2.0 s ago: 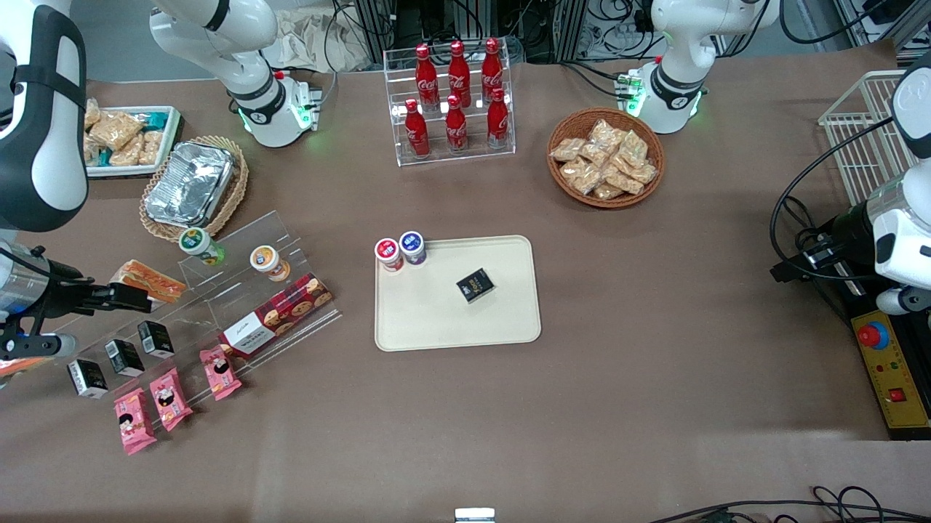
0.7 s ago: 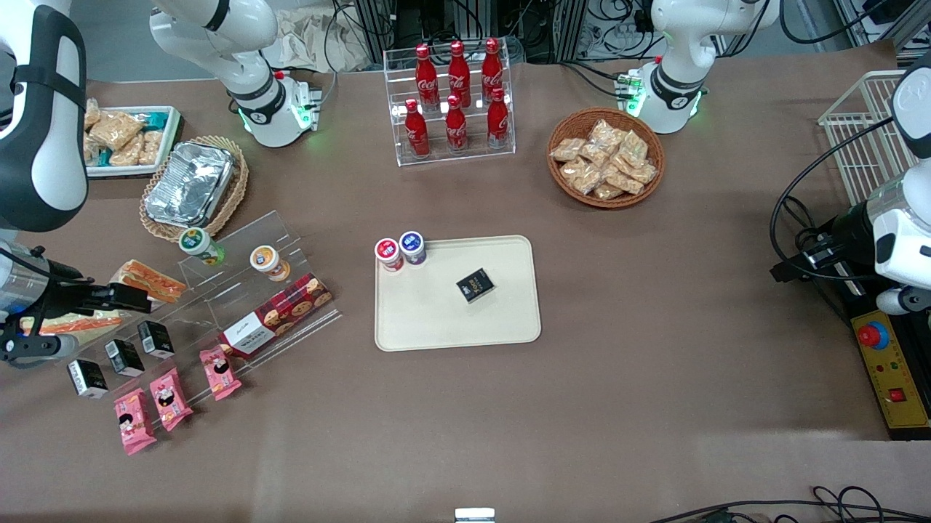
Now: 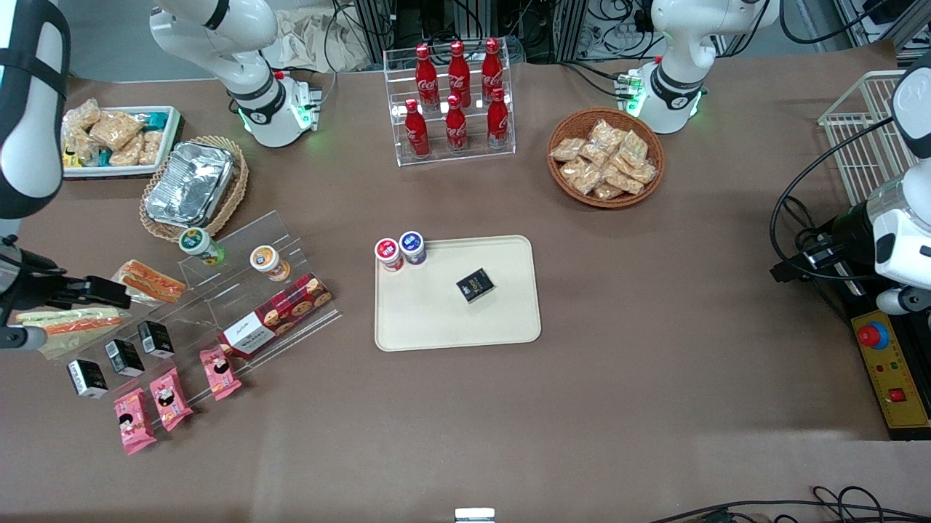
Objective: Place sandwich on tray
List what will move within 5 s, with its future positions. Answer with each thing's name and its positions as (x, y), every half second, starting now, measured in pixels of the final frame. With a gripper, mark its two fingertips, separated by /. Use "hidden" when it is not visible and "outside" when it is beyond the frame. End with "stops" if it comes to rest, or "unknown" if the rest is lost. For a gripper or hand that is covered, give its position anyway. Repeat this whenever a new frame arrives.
gripper: (74, 303)/(127, 303) (31, 286)/(84, 291) outside/(36, 285) (12, 307)/(43, 331) (24, 310)/(51, 337) (18, 311)/(43, 338) (4, 311)/(27, 339) (7, 309)/(28, 337) (24, 313)/(42, 342) (37, 319)/(52, 346) (44, 323)/(55, 343)

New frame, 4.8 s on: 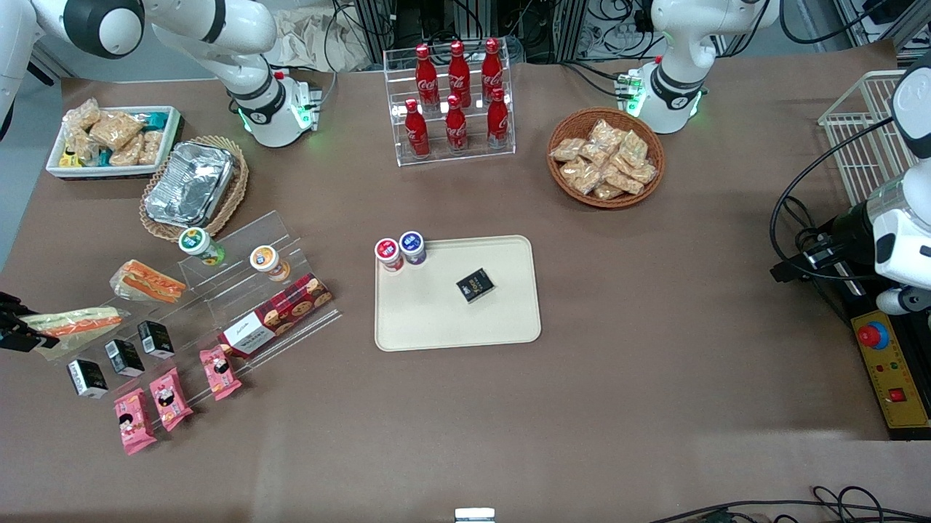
wrapped triangular sandwich: (70, 328) (71, 330) (63, 334) (74, 328) (127, 326) (199, 317) (267, 309) (353, 319) (418, 314) (433, 300) (433, 315)
gripper: (43, 322)/(55, 344) (47, 328)/(54, 340) (40, 335)/(44, 340) (44, 331)/(49, 334) (106, 329)/(112, 330) (187, 317)/(196, 315) (252, 303)/(260, 298) (335, 310)/(341, 304) (414, 308)/(417, 301) (440, 298)/(441, 292) (447, 312)/(447, 301)

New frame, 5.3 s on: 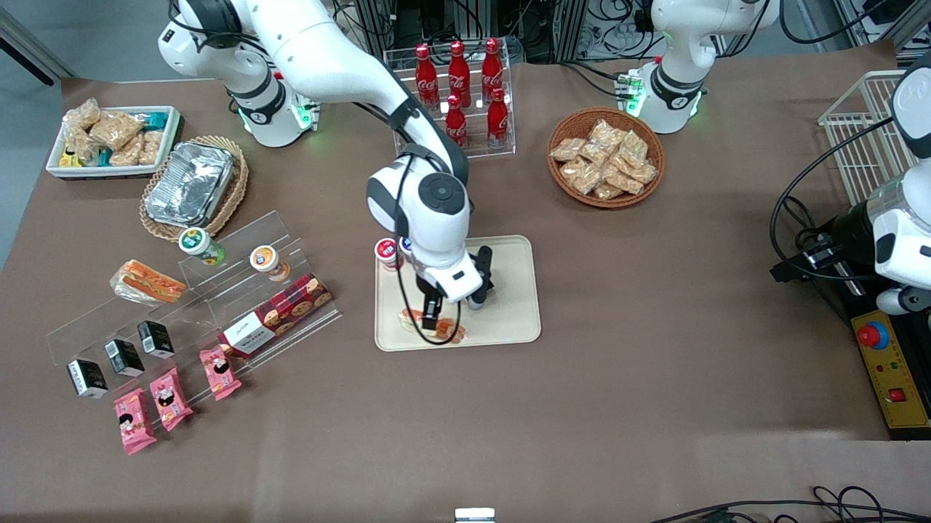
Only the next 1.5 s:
gripper: (430, 327)/(436, 300) (346, 335)/(371, 296) (239, 338)/(279, 300) (144, 340)/(194, 307)

